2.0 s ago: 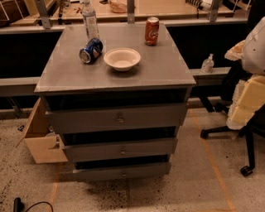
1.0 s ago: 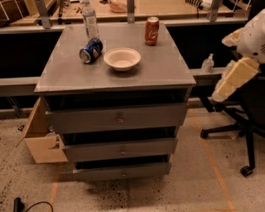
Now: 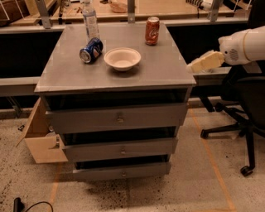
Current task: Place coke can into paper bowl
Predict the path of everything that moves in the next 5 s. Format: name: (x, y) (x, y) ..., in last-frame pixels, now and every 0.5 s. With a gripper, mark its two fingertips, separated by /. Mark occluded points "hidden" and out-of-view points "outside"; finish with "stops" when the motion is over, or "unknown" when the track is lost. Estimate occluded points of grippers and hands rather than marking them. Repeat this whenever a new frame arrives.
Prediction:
red coke can: (152, 31) (152, 31) (152, 31) (152, 31) (152, 31) (152, 31) (152, 31) (150, 31) (145, 32) (146, 28) (142, 19)
robot gripper: (188, 68)/(219, 40) (180, 57)/(213, 32) (172, 45)/(207, 23) (162, 35)/(197, 17) (150, 30)/(182, 16) (141, 28)/(170, 16) (133, 29)/(161, 19) (131, 29)/(154, 21) (137, 29)/(146, 23) (137, 25)/(143, 19) (132, 16)/(140, 10)

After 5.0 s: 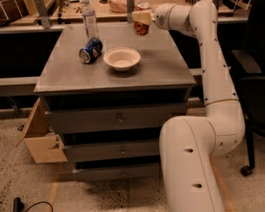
red coke can: (142, 19) (140, 22) (137, 23) (135, 26) (130, 28) (135, 18) (130, 30) (121, 45) (120, 50) (121, 51) (125, 53)
robot gripper: (132, 16)/(140, 10) (131, 19)/(138, 12) (128, 19)/(135, 13) (126, 22)/(133, 15) (121, 23)/(129, 17) (126, 11)/(133, 5) (120, 26)/(127, 19) (111, 42)/(119, 34) (111, 47)/(118, 39) (111, 49)/(119, 40) (114, 49)/(121, 41)

